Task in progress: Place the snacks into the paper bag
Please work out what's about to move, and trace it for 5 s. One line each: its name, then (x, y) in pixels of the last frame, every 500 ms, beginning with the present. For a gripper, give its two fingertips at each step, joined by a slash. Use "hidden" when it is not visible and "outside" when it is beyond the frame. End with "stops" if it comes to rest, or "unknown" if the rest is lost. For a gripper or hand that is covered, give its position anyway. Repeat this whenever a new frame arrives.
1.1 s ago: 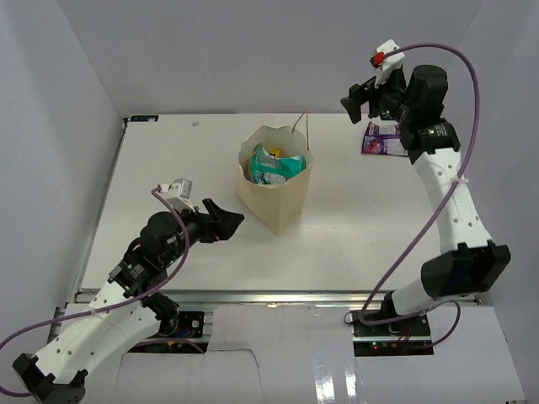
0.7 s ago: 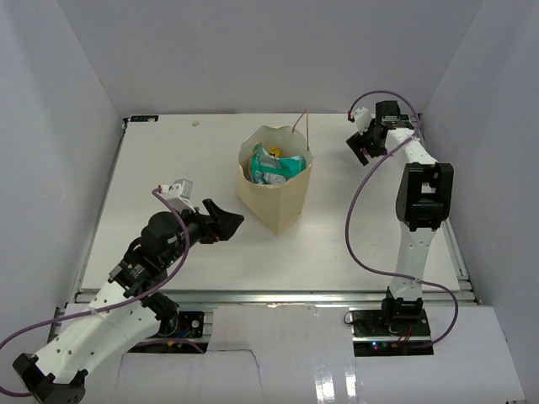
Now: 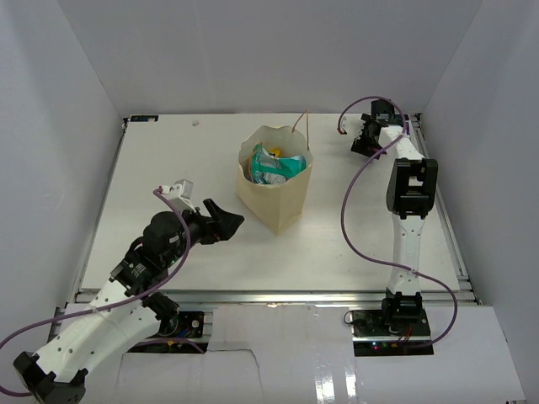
purple snack packet: (385, 140) (385, 140) (374, 171) (340, 209) (303, 246) (296, 256) (294, 254) (291, 211) (288, 177) (283, 162) (280, 170)
robot's left gripper: (221, 219)/(242, 217) (224, 220)/(245, 217) (234, 220)/(253, 219) (249, 224)/(265, 218) (268, 254)/(283, 242) (269, 256)/(285, 240) (274, 250)/(278, 246) (271, 215)/(274, 213) (280, 122)/(285, 122) (276, 140)/(281, 140) (268, 135)/(295, 136)
robot's right gripper: (374, 154)/(382, 132) (382, 151)/(384, 146) (370, 175)/(370, 173) (345, 217)/(345, 215) (307, 245)/(306, 243) (297, 253)/(296, 251) (291, 257)/(290, 255) (305, 247)/(298, 215) (334, 224)/(339, 191) (336, 228)/(344, 197) (338, 223)/(350, 194)

